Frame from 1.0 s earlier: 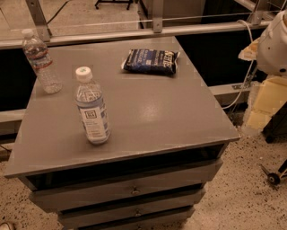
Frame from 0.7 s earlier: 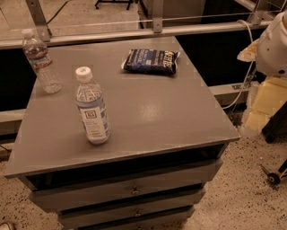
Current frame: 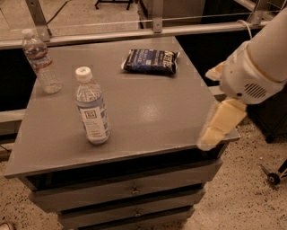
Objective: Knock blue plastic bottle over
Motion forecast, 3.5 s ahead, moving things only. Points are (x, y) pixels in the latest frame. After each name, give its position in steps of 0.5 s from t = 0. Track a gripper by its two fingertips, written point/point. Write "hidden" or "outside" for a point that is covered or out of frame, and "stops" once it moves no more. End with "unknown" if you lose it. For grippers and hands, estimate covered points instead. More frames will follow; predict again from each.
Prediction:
blue plastic bottle with white label: (92, 108) (92, 108) (92, 108) (92, 108) (93, 108) (83, 104) (73, 101) (66, 98)
robot gripper with yellow fingers: (204, 146)/(207, 75) (160, 145)/(174, 79) (116, 142)/(141, 84) (92, 141)/(125, 86) (78, 132)/(117, 85) (85, 117)/(124, 74) (92, 101)/(130, 63) (96, 91)/(134, 56)

